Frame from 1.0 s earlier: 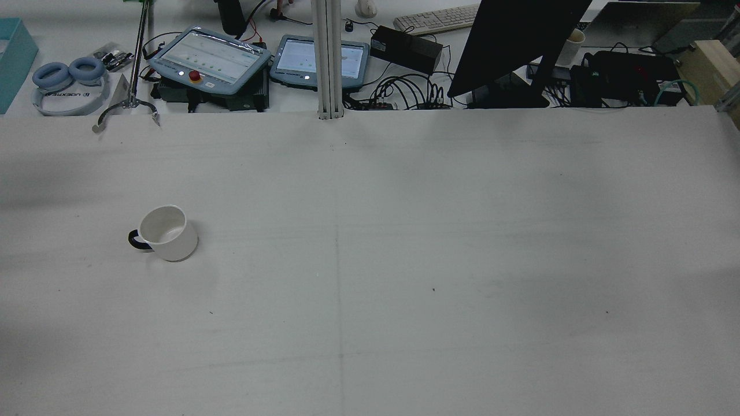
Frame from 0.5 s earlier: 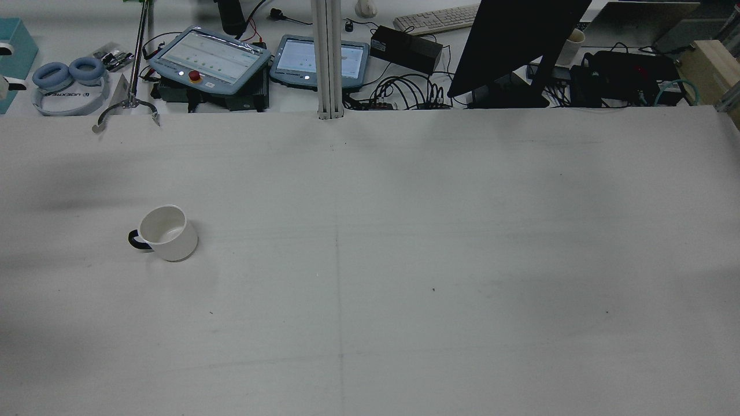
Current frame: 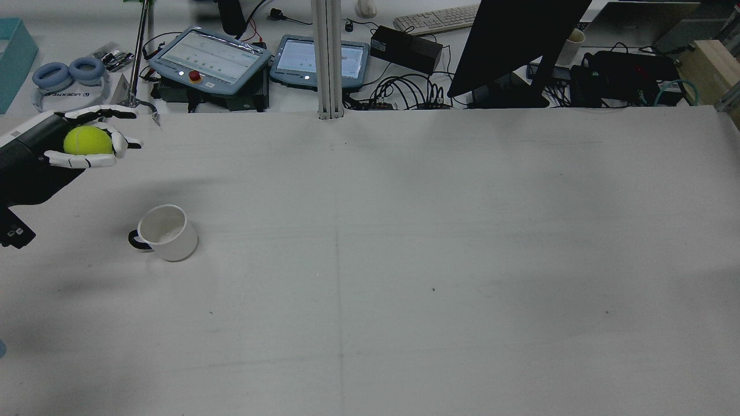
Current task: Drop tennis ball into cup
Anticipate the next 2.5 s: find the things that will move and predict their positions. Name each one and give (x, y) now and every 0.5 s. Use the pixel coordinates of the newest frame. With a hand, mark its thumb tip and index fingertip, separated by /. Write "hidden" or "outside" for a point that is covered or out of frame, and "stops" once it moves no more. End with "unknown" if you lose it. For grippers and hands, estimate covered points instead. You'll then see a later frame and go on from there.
yellow tennis ball: (88, 143) (133, 176) (161, 216) (166, 231) stops
five-fingered robot hand: (113, 159)/(120, 154) (156, 189)/(161, 183) (172, 197)/(185, 180) (133, 151)/(153, 133) outside outside

